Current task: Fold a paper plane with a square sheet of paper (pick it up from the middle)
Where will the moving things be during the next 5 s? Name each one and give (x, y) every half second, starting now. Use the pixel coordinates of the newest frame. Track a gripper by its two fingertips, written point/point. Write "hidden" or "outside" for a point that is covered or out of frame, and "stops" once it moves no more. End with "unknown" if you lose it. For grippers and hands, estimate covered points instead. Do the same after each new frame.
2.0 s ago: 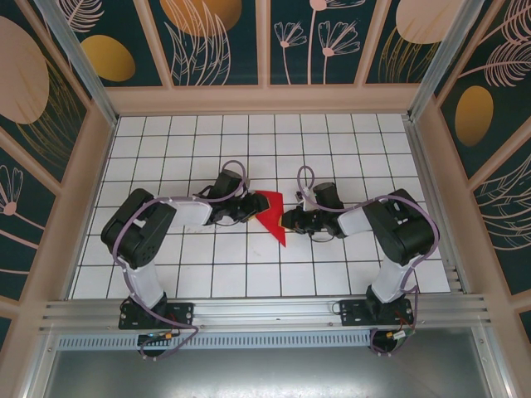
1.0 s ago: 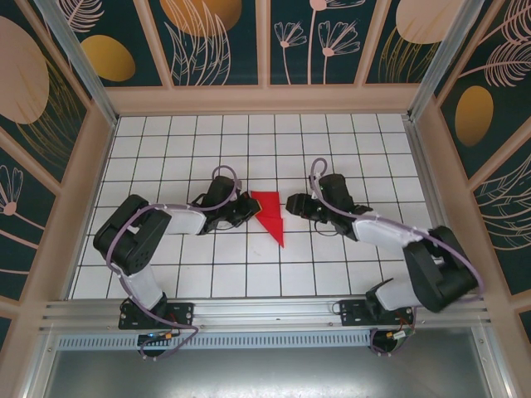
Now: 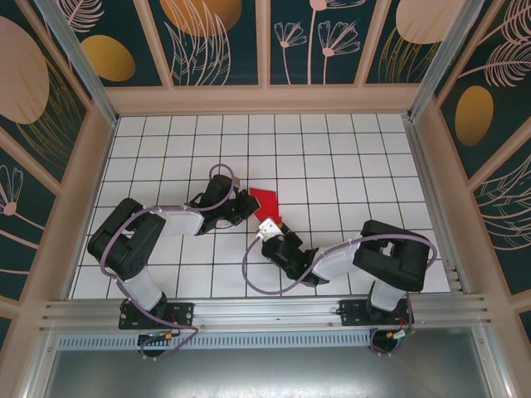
robot's left gripper: (259, 206)/(259, 206) (258, 206)/(259, 206) (254, 211)/(259, 205) (247, 208)/(257, 200) (246, 211)/(256, 204) (250, 210)/(251, 209) (250, 209)/(251, 209) (248, 210)/(252, 208) (234, 199)/(246, 191) (231, 203)/(244, 196) (235, 205)/(247, 198)

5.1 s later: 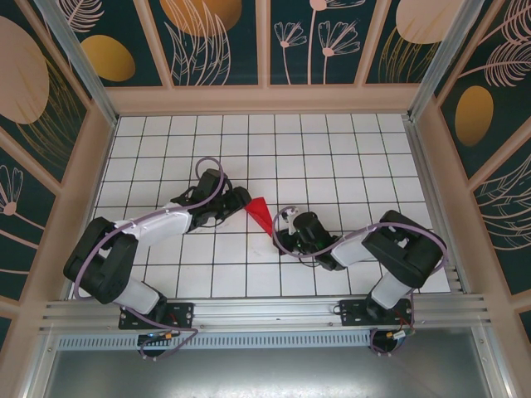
robot's left gripper: (235, 206)/(247, 198) (237, 209)/(248, 202) (246, 208)/(252, 203) (253, 214)/(264, 206) (242, 208)/(256, 200) (245, 216)/(256, 209) (251, 215)/(251, 215) (251, 215)/(252, 215) (251, 215)/(252, 215) (240, 205)/(250, 199) (237, 209)/(245, 203)

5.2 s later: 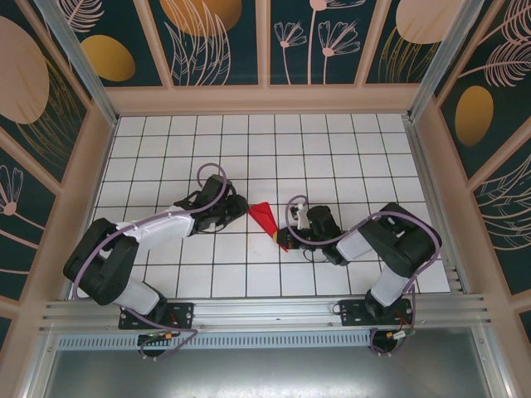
robot's left gripper: (237, 212)/(245, 206) (248, 213)/(253, 209) (264, 216)/(269, 213) (268, 218)/(274, 214) (269, 221)/(274, 217) (269, 221)/(274, 218) (269, 221)/(274, 218) (269, 221)/(274, 218) (269, 221)/(274, 218) (269, 221)/(275, 218) (267, 217)/(275, 212)
robot's right gripper: (275, 236)/(275, 236) (273, 235)/(274, 235) (274, 235)/(274, 235) (273, 234)/(273, 235) (273, 234)/(273, 234) (274, 234)/(277, 235) (277, 240)/(277, 240) (276, 242)/(277, 242) (279, 247)/(280, 247) (275, 247)/(276, 247) (275, 247)/(275, 247)

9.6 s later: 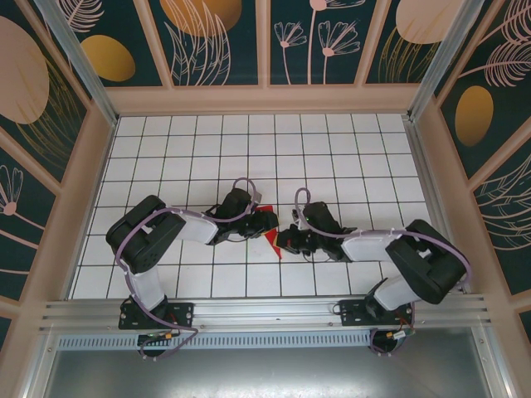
robot's right gripper: (275, 243)/(275, 243) (273, 245)/(273, 245) (271, 246)/(271, 246) (270, 246)/(270, 246) (270, 246)/(270, 246) (274, 254)/(274, 254) (281, 264)/(282, 264) (277, 245)/(278, 246) (271, 244)/(272, 244) (271, 248)/(272, 248) (276, 258)/(277, 258)

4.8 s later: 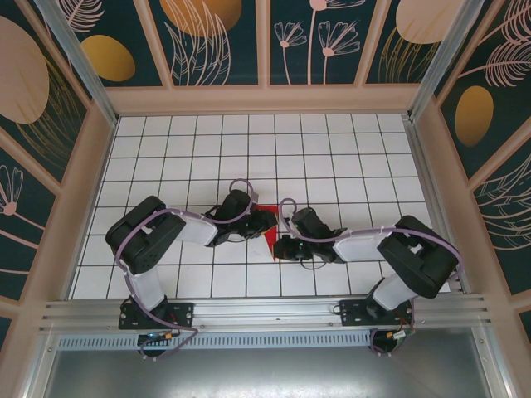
robot's left gripper: (271, 226)/(277, 222) (270, 226)/(276, 221) (264, 227)/(269, 222) (264, 227)/(268, 221) (259, 225)/(268, 216) (250, 212)/(263, 207) (252, 218)/(263, 216) (253, 222)/(265, 219) (248, 217)/(259, 214) (236, 213)/(248, 208) (254, 213)/(263, 210)
robot's right gripper: (274, 253)/(275, 253) (281, 254)/(282, 254) (273, 239)/(274, 239) (264, 240)/(265, 241) (268, 244)/(268, 244) stops

